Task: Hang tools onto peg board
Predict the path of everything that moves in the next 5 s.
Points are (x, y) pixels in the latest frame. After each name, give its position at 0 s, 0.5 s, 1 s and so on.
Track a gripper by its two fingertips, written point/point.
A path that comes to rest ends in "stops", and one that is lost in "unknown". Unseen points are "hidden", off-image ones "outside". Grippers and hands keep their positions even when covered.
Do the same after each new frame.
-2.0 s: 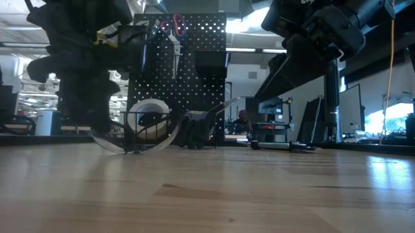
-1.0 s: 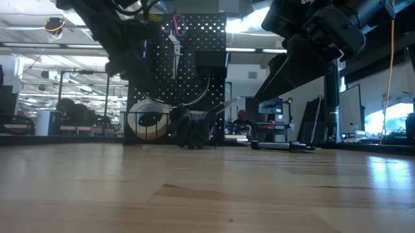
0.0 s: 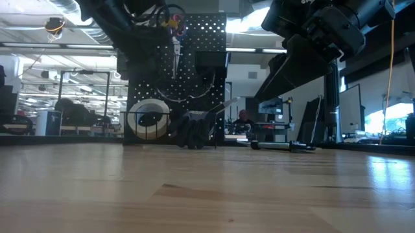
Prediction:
clear safety glasses: (185, 87) (187, 90) (193, 95) (192, 107) stops
robot's left gripper: (167, 86)/(167, 86) (168, 87)/(168, 87) (179, 86)/(180, 87) (177, 96)/(178, 100) (171, 73)/(173, 80) (144, 49)/(141, 44) (111, 81)/(103, 71) (112, 85)/(105, 75) stops
robot's right gripper: (264, 98)/(257, 102) (264, 98)/(256, 102) (264, 97)/(256, 101) (264, 97)/(256, 101) (264, 98)/(257, 102) (264, 98)/(257, 102) (263, 87)/(262, 91) (271, 118)/(280, 120) (271, 146)/(278, 145) (275, 153)/(278, 152) (279, 154)/(281, 153)

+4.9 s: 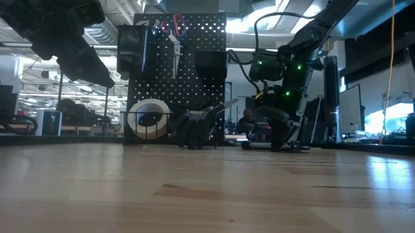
black C-clamp: (272, 146) (287, 137) (294, 120) (248, 83) (222, 89) (217, 89) (210, 86) (204, 87) (203, 86) (183, 92) (176, 67)
robot's left gripper: (112, 85)/(106, 75) (112, 85)/(106, 74) (112, 85)/(106, 74) (131, 63)/(123, 55) (167, 57)/(160, 58) (158, 69)/(146, 73) (165, 63)/(153, 66) (172, 73)/(161, 77) (175, 66)/(167, 68) (164, 59)/(160, 59) (154, 34)/(152, 29)
robot's right gripper: (278, 153)/(279, 153) (290, 142)/(292, 141) (305, 126)/(306, 125) (262, 90)/(261, 92) (234, 89)/(232, 92) (232, 88)/(230, 91) (218, 80)/(216, 84) (215, 82)/(214, 85) (212, 80)/(211, 83) (241, 46)/(235, 61) (254, 43)/(249, 53)

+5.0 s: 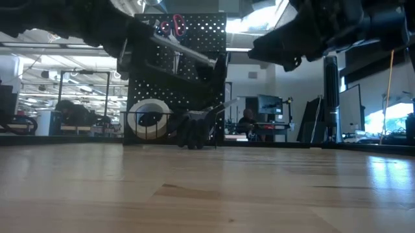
black C-clamp: (176, 67) (178, 43) (179, 33) (177, 32) (172, 74) (191, 84) (179, 70) (164, 59) (160, 26) hidden hidden
robot's left gripper: (154, 34)/(152, 29) (156, 13)/(153, 6) (157, 4)/outside outside (156, 21)/(152, 5) (122, 51)/(116, 35) (121, 63)/(116, 50) (110, 76)/(107, 66) (117, 70)/(115, 63) (127, 61)/(125, 50) (174, 23)/(176, 9)
robot's right gripper: (254, 43)/(249, 53) (238, 27)/(234, 38) (229, 32)/(225, 41) (210, 43)/(209, 46) (211, 51)/(210, 53) (200, 50)/(201, 51) (178, 30)/(179, 30) (158, 32)/(159, 32) outside outside outside

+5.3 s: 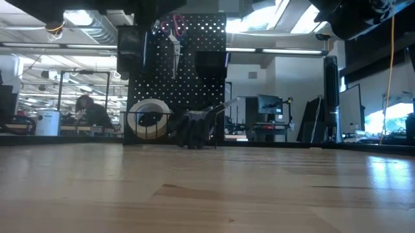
black C-clamp: hidden hidden hidden hidden hidden (162, 0) (164, 3) (169, 9) (169, 17) (169, 28) (167, 48)
robot's left gripper: outside outside outside outside outside outside outside (148, 12)/(146, 9) (147, 17)/(145, 14) (150, 23)/(149, 19) (130, 33)/(127, 23)
robot's right gripper: outside outside outside outside outside outside outside/(224, 3) (209, 10)/(209, 21) (195, 10)/(196, 19) (196, 23)/(197, 26) (198, 37)/(199, 38)

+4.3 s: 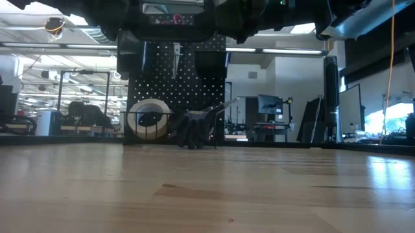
clear safety glasses: (193, 110) (191, 110) (188, 110) (186, 110) (184, 110) (183, 110) (183, 110) (182, 110) (182, 110) (183, 112) (184, 115)
black C-clamp: (169, 21) (168, 40) (167, 60) (165, 79) (166, 86) (162, 86) (162, 83) (161, 83) (157, 80) (155, 90) (155, 109)
black pegboard: (177, 80) (175, 79) (173, 79) (171, 79) stops
robot's left gripper: (148, 21)/(147, 18) (148, 26)/(146, 16) (118, 37)/(115, 29) (124, 38)/(121, 30) (124, 43)/(122, 37) (133, 56)/(133, 57) (159, 74)/(159, 77) (158, 78)/(158, 78) (152, 77)/(151, 78) (149, 89)/(148, 90) (153, 103)/(152, 106)
robot's right gripper: (196, 22)/(197, 25) (198, 33)/(198, 34) (199, 43)/(201, 44) (181, 68)/(183, 69) (181, 75)/(183, 75) (177, 73)/(179, 73) (176, 69)/(178, 69) (176, 68)/(178, 68) (175, 65)/(182, 67) (189, 76)/(193, 78) (192, 79)/(195, 83)

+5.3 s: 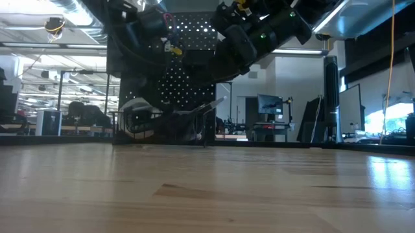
robot's left gripper: (158, 99)/(155, 104) (156, 63)/(154, 65) (138, 36)/(138, 35) (122, 46)/(122, 46) (114, 55)/(114, 54) (114, 62)/(114, 62) stops
robot's right gripper: (194, 82)/(196, 85) (200, 75)/(202, 80) (248, 50)/(248, 54) (293, 53)/(293, 53) (314, 61)/(314, 61) (321, 57)/(321, 57) (323, 62)/(323, 62) (321, 64)/(321, 65) (324, 64)/(324, 64) stops

